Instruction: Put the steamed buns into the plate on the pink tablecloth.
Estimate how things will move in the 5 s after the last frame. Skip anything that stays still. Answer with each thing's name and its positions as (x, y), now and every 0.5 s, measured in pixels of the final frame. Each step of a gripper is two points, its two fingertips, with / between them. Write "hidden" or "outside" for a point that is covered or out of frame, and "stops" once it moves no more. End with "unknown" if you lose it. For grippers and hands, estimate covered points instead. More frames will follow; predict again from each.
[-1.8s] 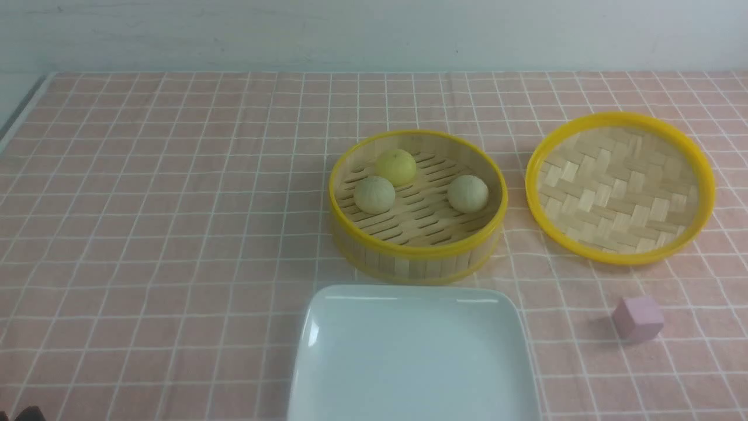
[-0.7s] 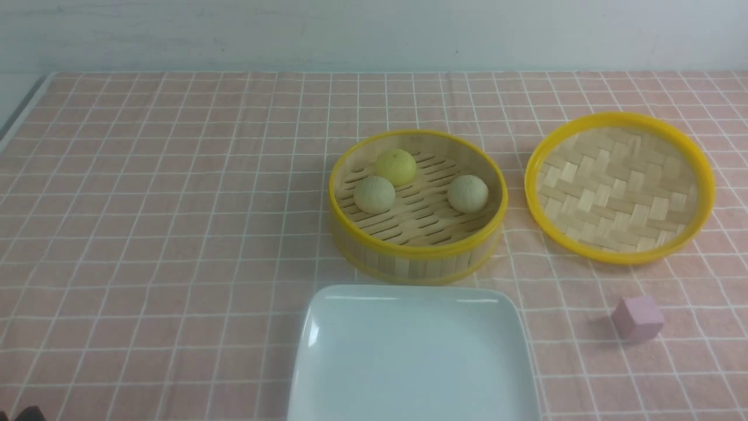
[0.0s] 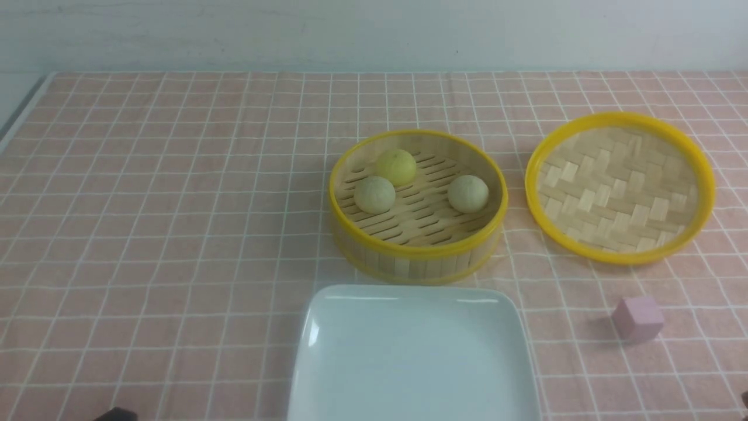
white steamed bun: (467, 193) (467, 193) (467, 193) (467, 193) (467, 193) (467, 193) (471, 351) (480, 360) stops
white steamed bun: (374, 194) (374, 194) (374, 194) (374, 194) (374, 194) (374, 194) (374, 194) (374, 194) (374, 194) (374, 194) (382, 178)
robot's left gripper: outside (93, 404)/(95, 389) outside outside outside outside outside outside (258, 304)/(268, 302) (364, 194)/(395, 194) (362, 192)/(374, 193)
robot's right gripper: outside outside outside (528, 281)/(544, 279) (472, 163)/(493, 158) (462, 178)/(464, 177) (456, 318)/(459, 317) (511, 294)/(555, 276) outside outside outside

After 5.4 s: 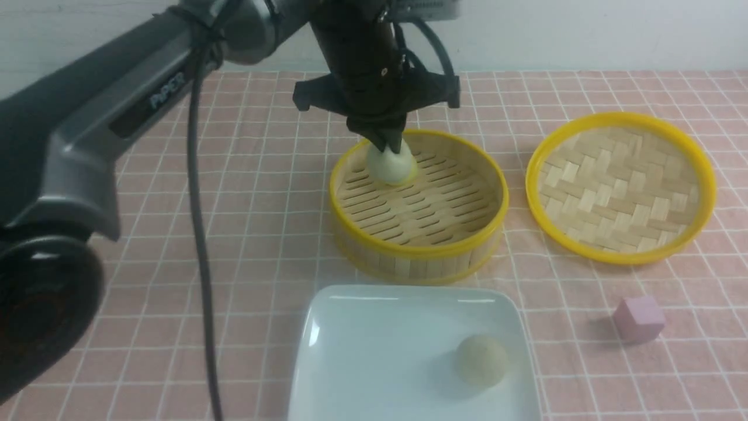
white steamed bun: (389, 161) (382, 339) (384, 350) (370, 359) stops
yellow steamed bun: (396, 167) hidden hidden hidden (397, 168) (394, 194) (363, 304) (331, 414) (342, 414) stops
robot's left gripper: (394, 150)/(397, 150) (387, 319)/(390, 320) (376, 324)/(404, 329) (397, 195)/(399, 195) (377, 145)/(402, 147) (406, 159)/(407, 159) (346, 41)/(348, 41) (340, 399)/(342, 400) (340, 400)/(368, 408) (321, 362)/(363, 376) (319, 358)/(359, 372)
robot's right gripper: outside outside outside outside outside outside outside (745, 360)/outside outside outside outside

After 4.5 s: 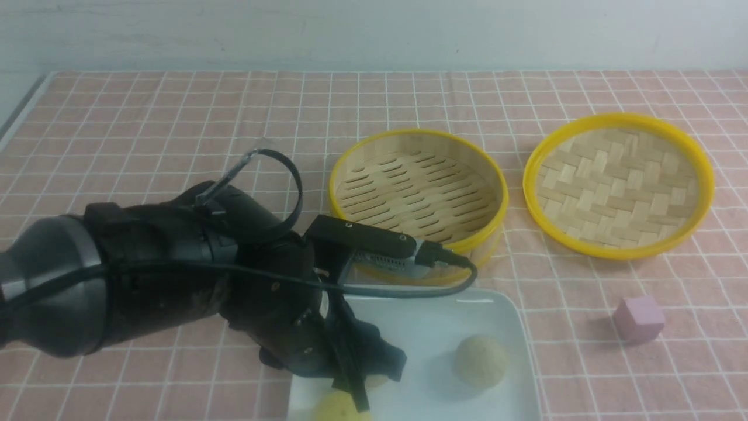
robot's left gripper: (321, 362)/(363, 376) (319, 358)/(359, 372) (326, 357)/(358, 367) (325, 349)/(355, 358) (288, 299)/(323, 308) (78, 337)/(80, 338) (169, 361)/(169, 361) (154, 408)/(156, 409) outside outside outside

